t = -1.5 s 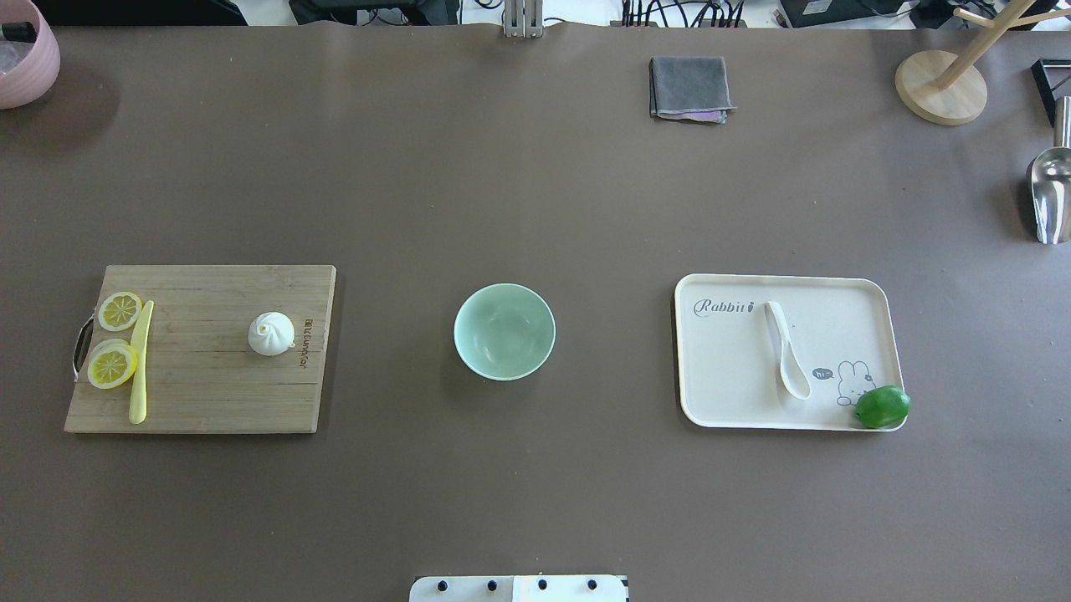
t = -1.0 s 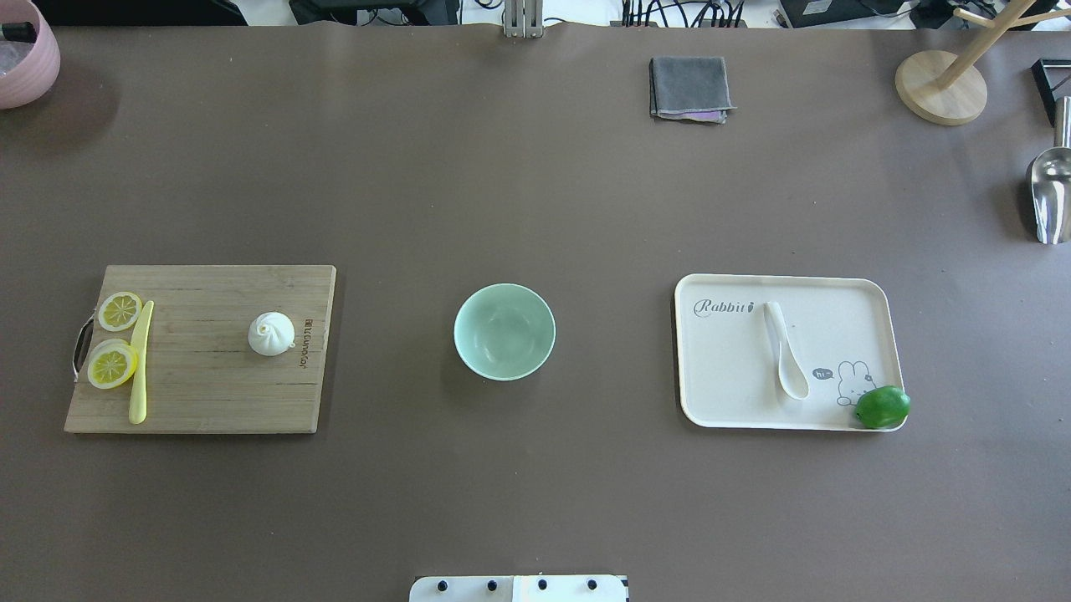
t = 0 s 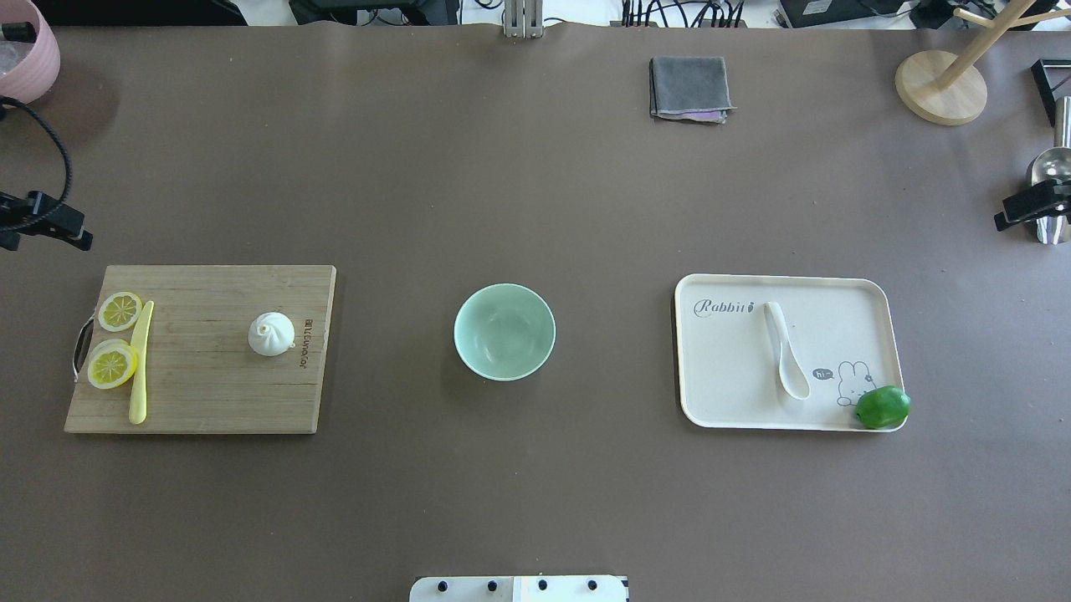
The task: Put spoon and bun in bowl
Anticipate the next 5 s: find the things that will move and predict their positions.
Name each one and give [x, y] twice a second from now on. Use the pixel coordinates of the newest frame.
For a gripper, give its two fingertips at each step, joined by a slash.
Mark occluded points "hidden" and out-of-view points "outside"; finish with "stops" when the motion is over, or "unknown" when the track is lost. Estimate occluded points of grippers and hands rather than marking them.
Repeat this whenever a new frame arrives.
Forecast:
white ceramic spoon: [788, 353] [788, 353] [788, 353] [788, 353] [788, 353] [783, 352] [767, 345] [675, 342] [567, 375] [526, 372] [527, 345]
robot's left gripper: [18, 243]/[85, 244] [129, 290]/[201, 293] [171, 285]/[243, 296] [179, 284]/[249, 295] [179, 284]/[249, 295] [178, 284]/[249, 295] [171, 284]/[242, 296] [162, 286]/[227, 303] [175, 287]/[238, 298] stops
robot's right gripper: [998, 224]/[1063, 217] [867, 251]/[929, 258] [801, 289]/[862, 291] [758, 314]/[816, 313] [763, 329]/[794, 328] [775, 332]/[786, 332] [756, 322]/[767, 322] [670, 314]/[682, 317] [577, 340]/[588, 345] [524, 337]/[535, 342] [547, 288]/[557, 293]

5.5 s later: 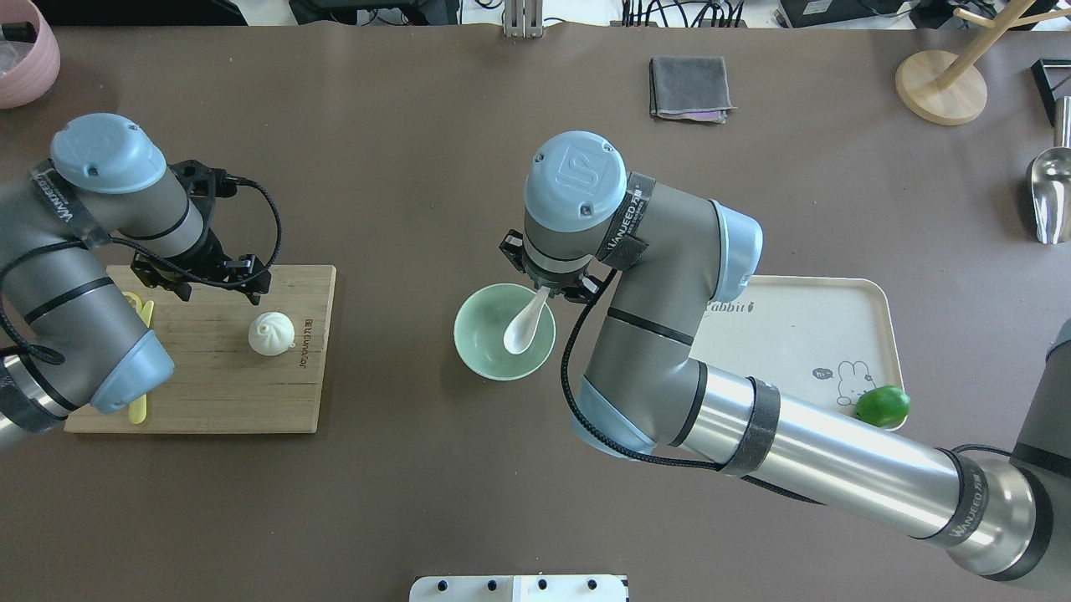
white steamed bun: [271, 333] [271, 333] [271, 333] [273, 334] [308, 333] [407, 341] [475, 344] [481, 345] [486, 333] stops
robot's left gripper: [190, 294]/[253, 299] [219, 313]/[283, 313] [232, 331]/[294, 330] [255, 341]/[291, 339] [302, 333]/[312, 332] [406, 344]/[416, 341] [470, 345]/[478, 342] [462, 347]/[512, 330] [388, 330]/[453, 312] [277, 303]/[343, 301] [141, 260]/[210, 270]
robot's right gripper: [542, 283]/[552, 290] [527, 268]/[573, 295] [527, 267]/[584, 297] [534, 267]/[591, 296] [567, 236]/[625, 266] [664, 204]/[725, 231] [690, 208]/[752, 234] [698, 210]/[762, 232] [722, 201]/[786, 220] [792, 196]/[859, 204] [916, 197]/[986, 195]

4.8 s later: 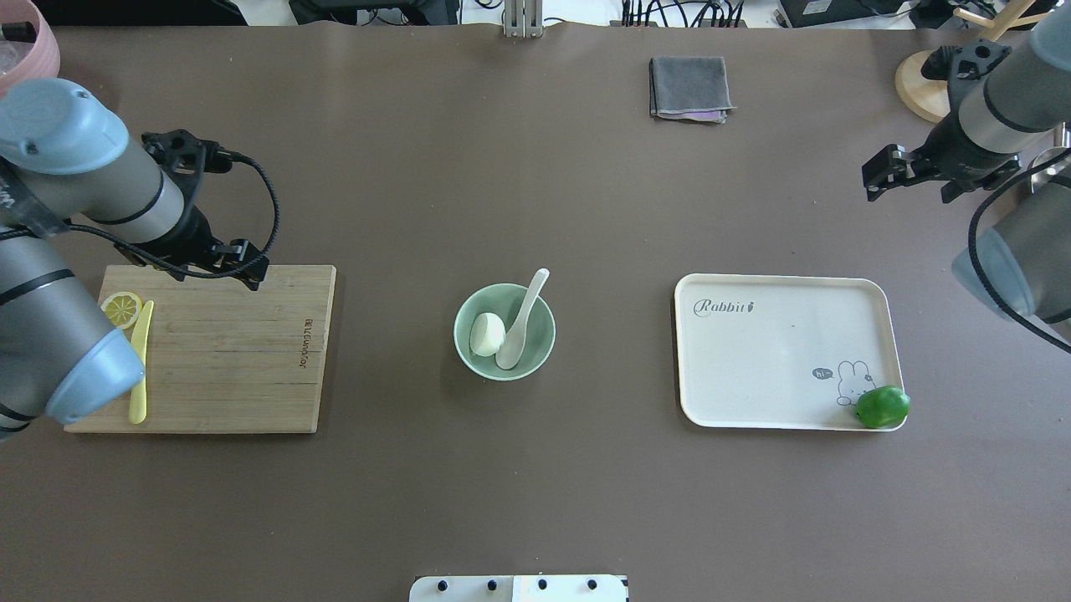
robot's left gripper: [191, 277]/[258, 286] [81, 238]/[151, 249] [50, 224]/[117, 238] [26, 230]/[93, 241] [9, 222]/[76, 230] outside/[27, 229] outside outside outside stops
robot's right gripper: [868, 194]/[937, 196] [958, 197]/[1028, 195] [954, 182]/[1022, 179] [951, 185]/[1017, 183] [999, 192]/[1068, 193] [1023, 205]/outside [1024, 216]/outside [1019, 253]/outside [1013, 261]/outside [1063, 250]/outside [1068, 250]/outside

